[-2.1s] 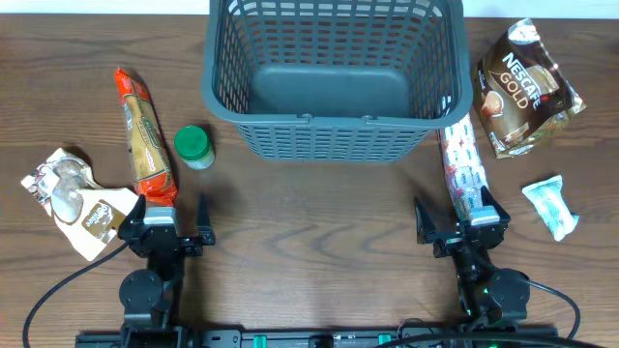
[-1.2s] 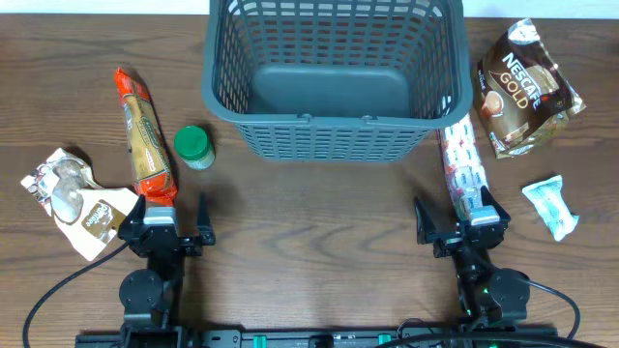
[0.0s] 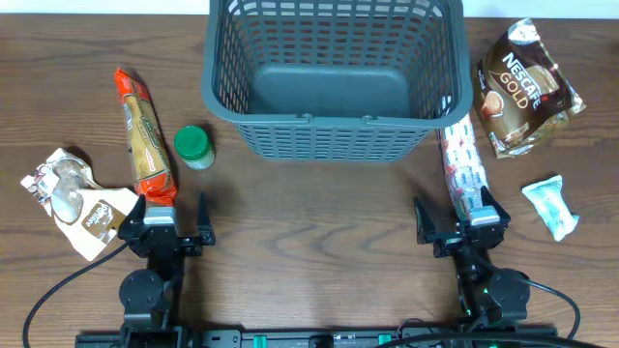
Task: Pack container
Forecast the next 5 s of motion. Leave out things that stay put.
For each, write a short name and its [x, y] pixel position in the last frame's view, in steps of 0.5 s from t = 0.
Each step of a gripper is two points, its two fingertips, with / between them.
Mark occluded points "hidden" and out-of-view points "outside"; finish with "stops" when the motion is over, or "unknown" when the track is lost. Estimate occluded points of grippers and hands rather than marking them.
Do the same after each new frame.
right gripper: [417, 198]/[484, 187] [417, 198]/[484, 187] [433, 195]/[503, 190] [448, 191]/[522, 194] [464, 188]/[542, 197] [509, 127]/[597, 131] [506, 104]/[592, 109] [513, 106]/[592, 110] [513, 106]/[586, 110] [491, 123]/[560, 126] [464, 143]/[530, 145]

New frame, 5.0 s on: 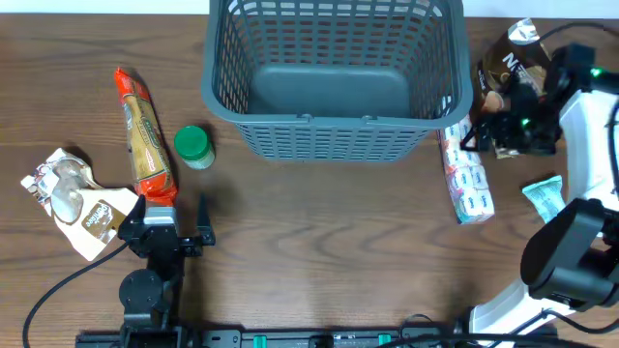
multicolored tissue multipack: [465, 164] [465, 164] [465, 164] [465, 164] [467, 163] [468, 164] [520, 121] [556, 70] [504, 2] [363, 16] [324, 49]
right gripper: [464, 143]/[530, 145] [444, 172]/[503, 172] [443, 174]/[501, 174] [441, 179]/[495, 177] [449, 178]/[488, 175] [454, 180]/[482, 175] [497, 150]/[535, 150] [527, 109]/[573, 107] [483, 39]/[520, 15] [365, 40]/[380, 11] [337, 64]/[345, 30]

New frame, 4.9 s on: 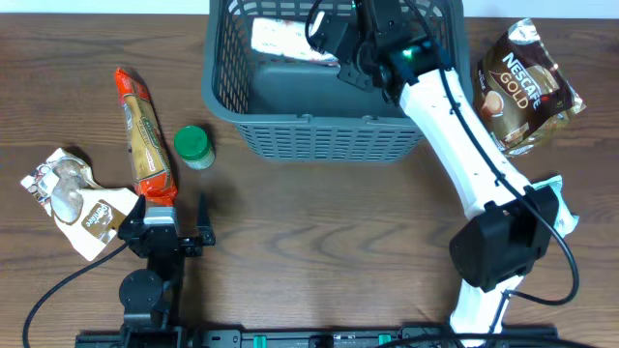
multicolored tissue multipack: [324, 43] [325, 71] [325, 87] stops
brown Nescafe Gold pouch: [525, 90] [525, 90] [525, 90] [525, 90] [525, 90] [525, 90] [520, 95] [512, 98] [505, 100] [557, 46] [444, 32]
right gripper: [335, 62]/[342, 31] [346, 72]/[353, 27] [395, 85]/[411, 24] [465, 89]/[505, 52] [527, 89]/[590, 86] [513, 101]/[574, 102] [494, 118]/[548, 114] [490, 122]/[532, 116] [489, 123]/[518, 117] [550, 71]/[578, 68] [462, 58]/[482, 44]

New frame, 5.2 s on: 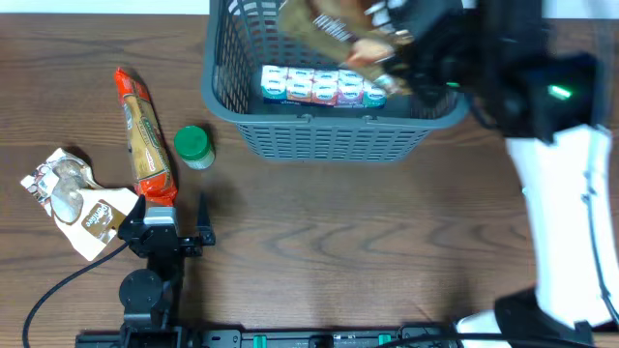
multicolored tissue multipack: [325, 87] [326, 82] [327, 77] stops
brown Nescafe Gold pouch: [354, 37] [346, 56] [337, 75] [331, 91] stops
right gripper: [387, 64]/[402, 41] [371, 76]/[387, 49] [355, 87]/[372, 57] [351, 90]/[369, 49] [504, 100]/[554, 107] [588, 139]/[615, 160] [562, 168]/[596, 185] [515, 194]/[567, 205] [513, 202]/[564, 213] [520, 201]/[567, 208] [526, 201]/[567, 204]

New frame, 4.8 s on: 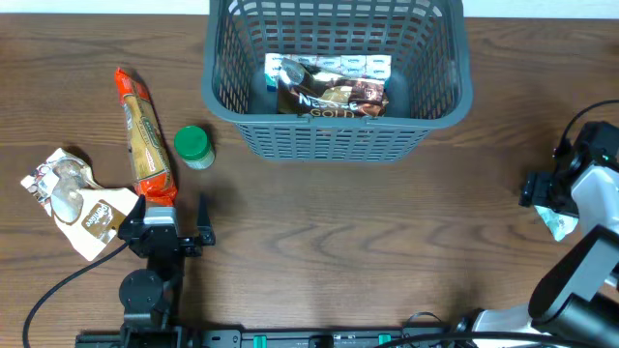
small teal packet: [550, 207] [553, 206] [552, 203] [542, 174] [564, 73] [439, 39] [391, 56] [399, 97] [398, 102] stops
right gripper: [522, 201]/[569, 204] [531, 200]/[565, 203] [537, 197]/[563, 203] [531, 165]/[557, 171] [551, 76]/[581, 79] [434, 50]/[455, 35] [380, 59]/[406, 47] [363, 73]/[417, 59] [438, 41]/[505, 33] [539, 36]/[608, 45] [548, 39]/[613, 58]

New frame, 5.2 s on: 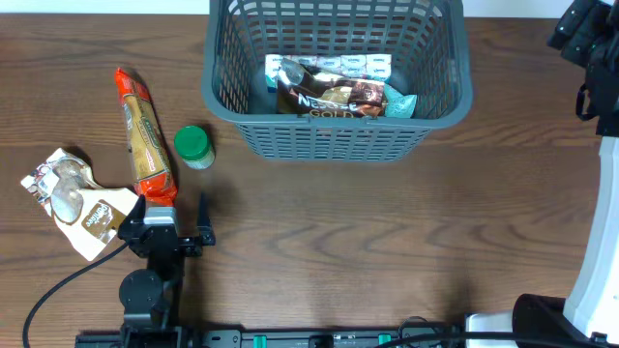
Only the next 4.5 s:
left gripper: [142, 195]/[202, 193] [135, 194]/[199, 194] [74, 175]/[156, 160] [78, 144]/[160, 123] [81, 128]/[158, 110] [78, 117]/[146, 98] [93, 124]/[153, 108] [107, 132]/[162, 119] [116, 139]/[168, 127] [121, 141]/[170, 130]

